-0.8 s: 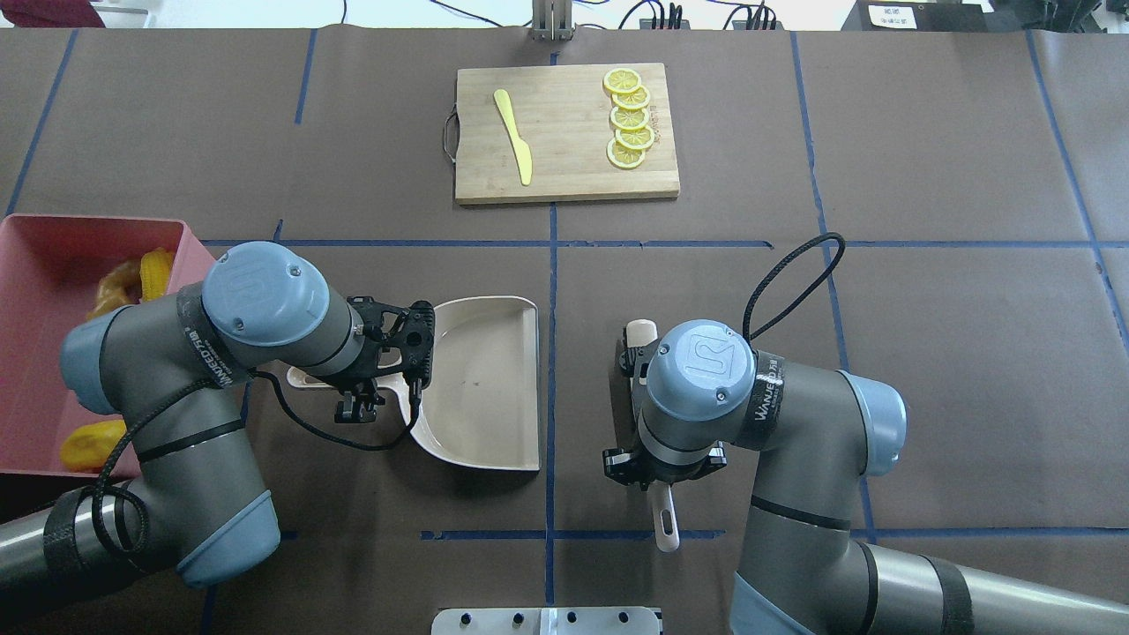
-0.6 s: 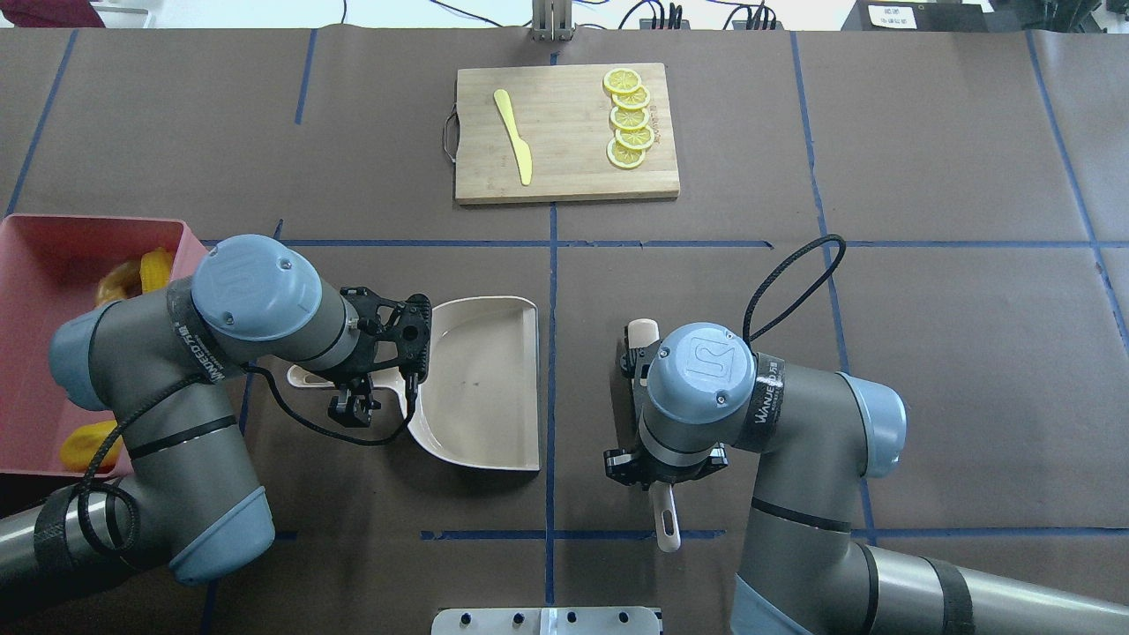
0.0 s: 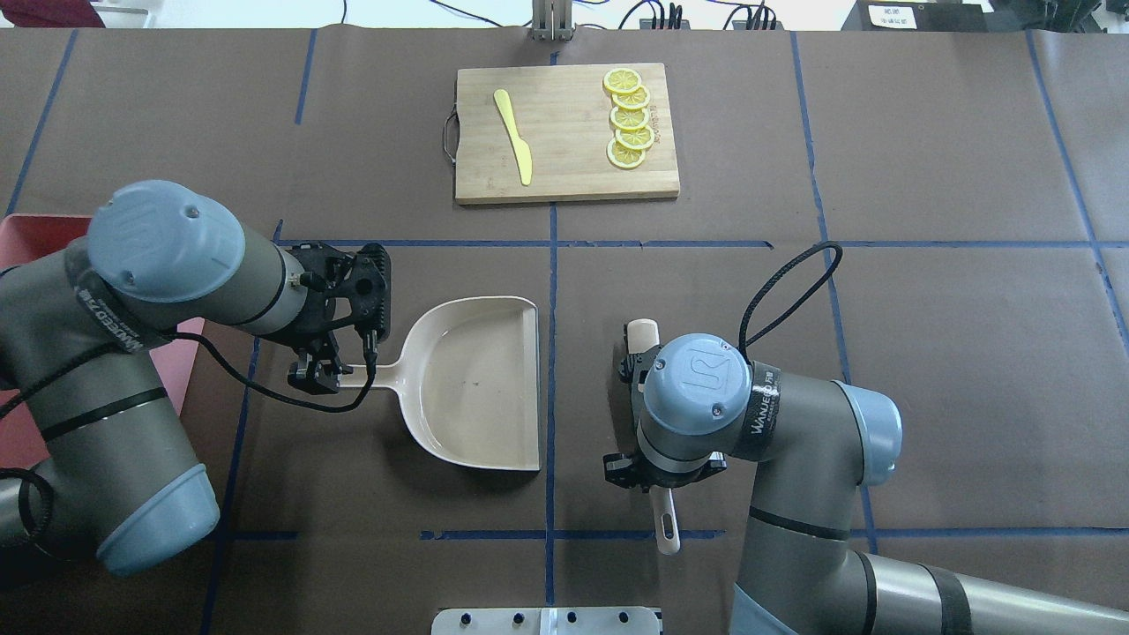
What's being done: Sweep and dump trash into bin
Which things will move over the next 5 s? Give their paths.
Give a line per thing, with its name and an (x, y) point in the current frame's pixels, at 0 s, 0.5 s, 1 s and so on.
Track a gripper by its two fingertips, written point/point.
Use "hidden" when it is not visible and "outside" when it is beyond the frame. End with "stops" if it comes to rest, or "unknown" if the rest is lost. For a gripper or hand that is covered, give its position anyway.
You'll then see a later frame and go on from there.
white hand brush with black bristles: (646, 423) (646, 422) (648, 416) (660, 381) (718, 311) (832, 264) (948, 275) (1031, 327) (1047, 343) (1045, 349) (1043, 353)
robot's left gripper: (344, 295)/(343, 368) (237, 217)/(253, 290) (40, 180)/(82, 238) outside outside outside outside stops
robot's right gripper: (644, 486)/(663, 484) (645, 484)/(664, 482) (646, 481)/(665, 479) (655, 446)/(674, 444) (703, 374)/(722, 372) (826, 321)/(845, 318) (962, 340)/(981, 336) (1041, 395)/(1060, 392) (1055, 409)/(1074, 406) (1052, 408)/(1072, 405) (1031, 394)/(1093, 385)

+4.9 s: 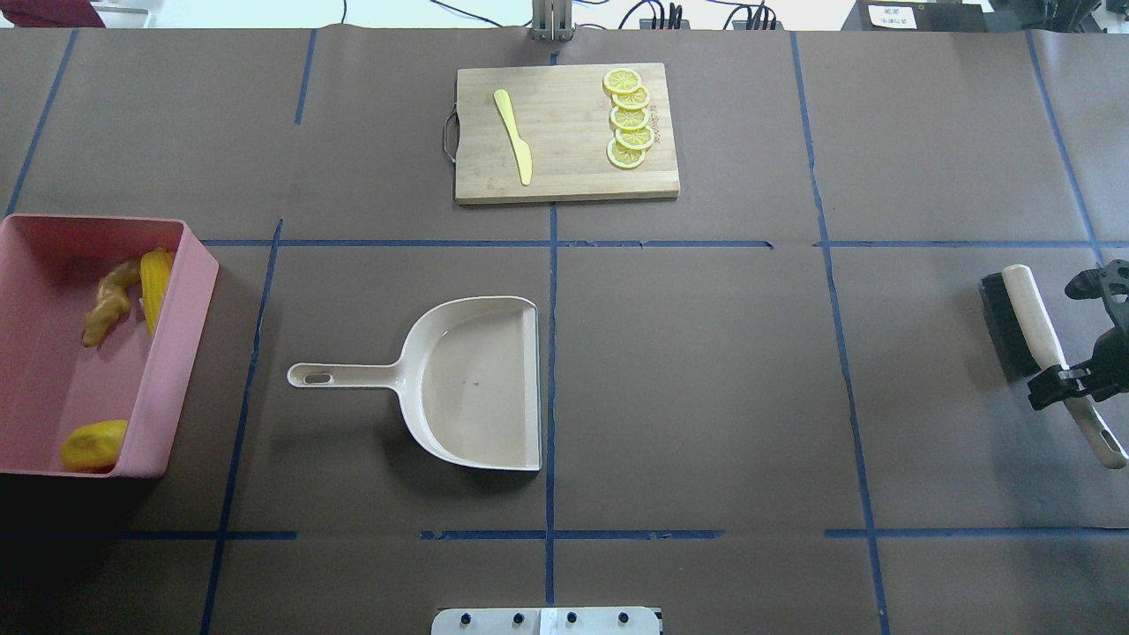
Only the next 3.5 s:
robot's right gripper: (1034, 403)/(1089, 395) (1056, 347)/(1124, 339) outside outside outside stops

